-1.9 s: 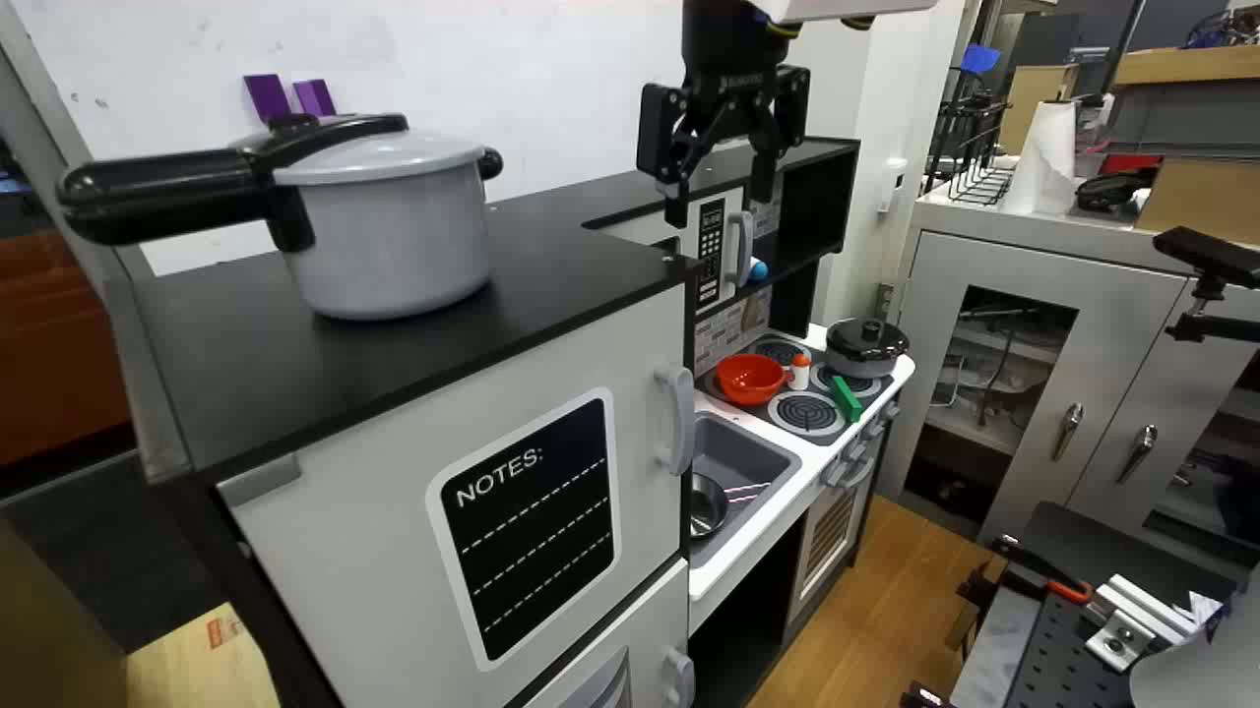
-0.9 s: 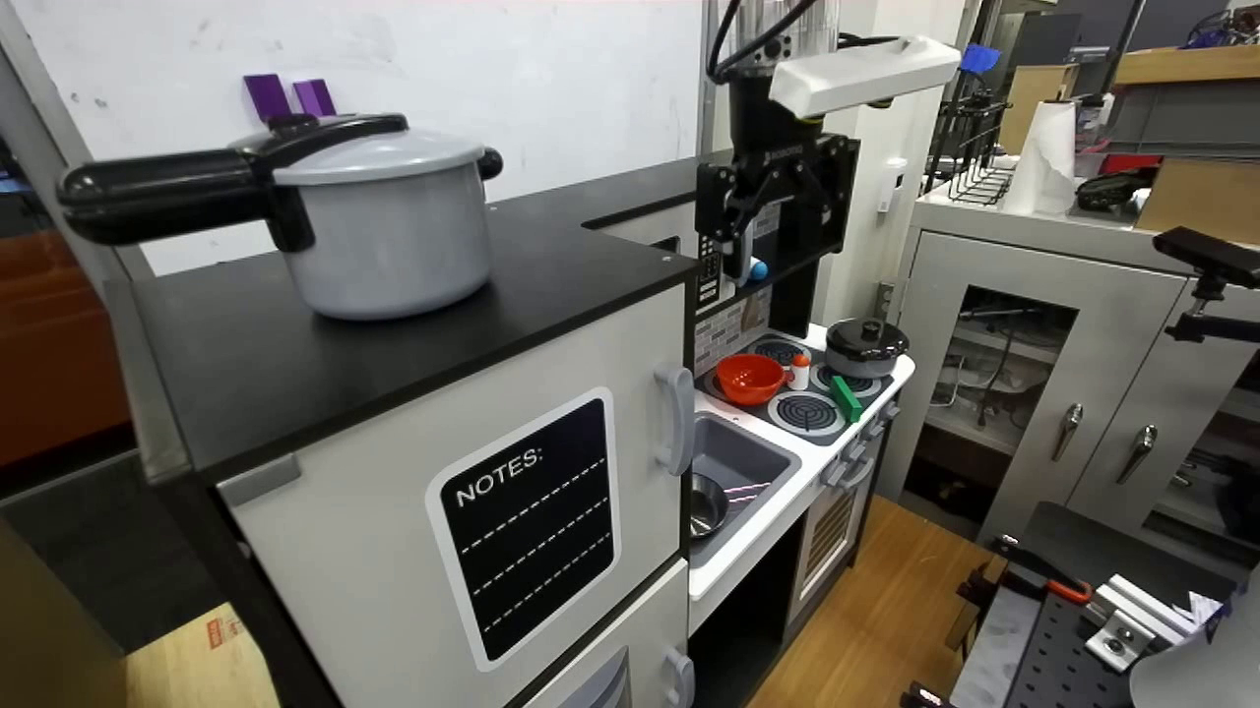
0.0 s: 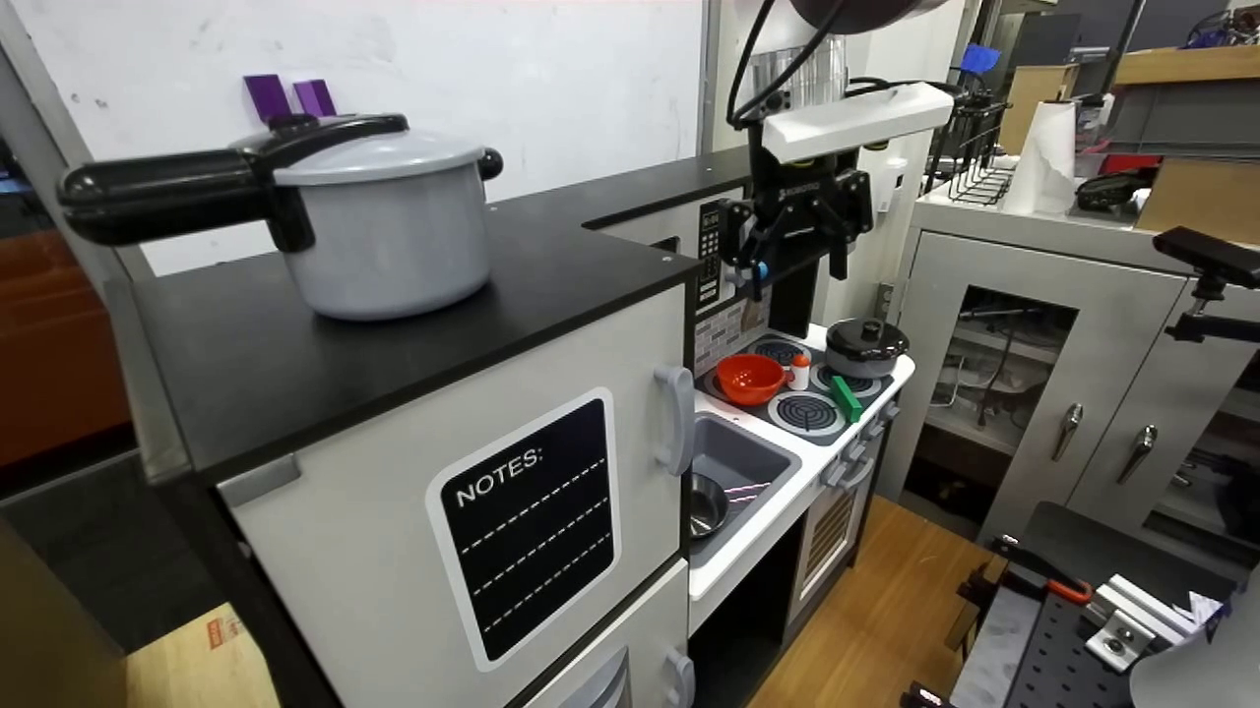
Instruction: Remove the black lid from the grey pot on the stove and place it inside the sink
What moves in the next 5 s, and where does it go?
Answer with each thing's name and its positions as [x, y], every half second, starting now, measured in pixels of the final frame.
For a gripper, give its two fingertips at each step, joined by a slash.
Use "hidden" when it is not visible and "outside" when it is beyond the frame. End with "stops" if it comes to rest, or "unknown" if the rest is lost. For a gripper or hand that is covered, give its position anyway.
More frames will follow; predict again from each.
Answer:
gripper: [831, 274]/[757, 295] [831, 274]/[757, 295] [863, 259]/[792, 273] [900, 249]/[831, 257] [923, 244]/[851, 250] [922, 246]/[850, 252] [916, 269]/[851, 273] [909, 281]/[848, 283] [927, 286]/[868, 286] [926, 296]/[870, 295] [912, 309]/[860, 306]

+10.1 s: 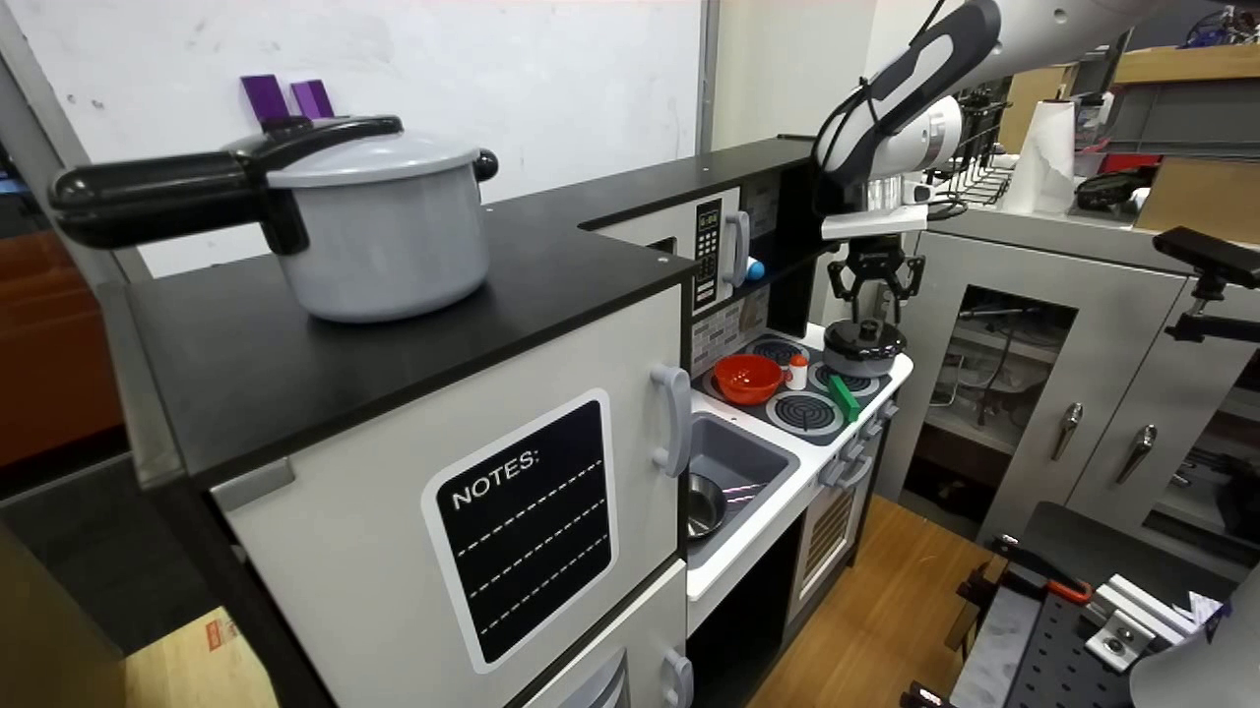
black lid: [866, 338] [866, 338] [866, 338] [864, 338] [863, 336] [869, 338] [878, 338] [875, 337] [867, 339] [857, 347] [844, 363]
gripper: [896, 321]/[858, 322] [910, 318]/[853, 319] [913, 333]/[856, 333] [908, 333]/[852, 333] [904, 330]/[848, 328] [899, 330]/[854, 328] [888, 327]/[868, 327] [887, 327]/[868, 326] [876, 330]/[856, 330] [862, 334]/[841, 335] [854, 353]/[832, 355]

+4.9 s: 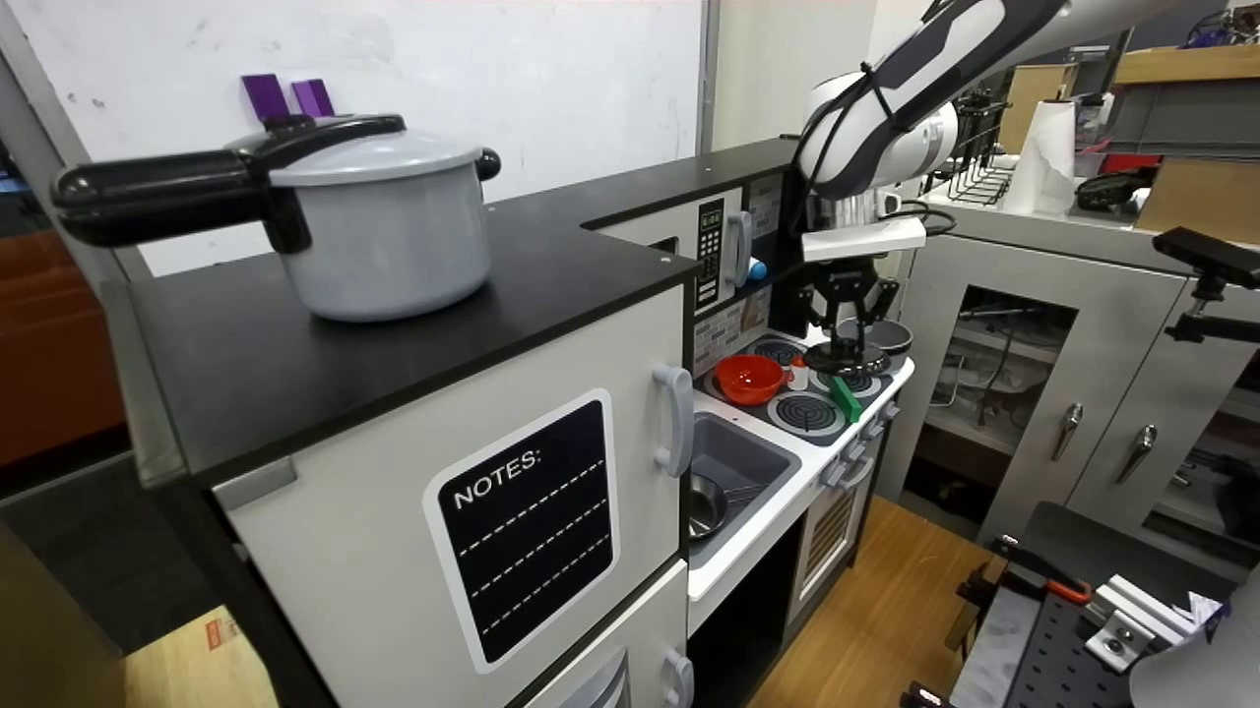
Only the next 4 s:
black lid: [847, 358] [826, 397] [827, 403] [825, 418] [829, 434] [834, 451] [857, 516] [884, 594] [908, 661]
gripper: [858, 348]/[836, 350] [836, 385]/[814, 390] [841, 389]/[818, 394] [837, 404]/[815, 409] [836, 415]/[814, 421] [842, 423]/[814, 431] [849, 415]/[796, 427] [854, 385]/[792, 395] [861, 370]/[798, 377]

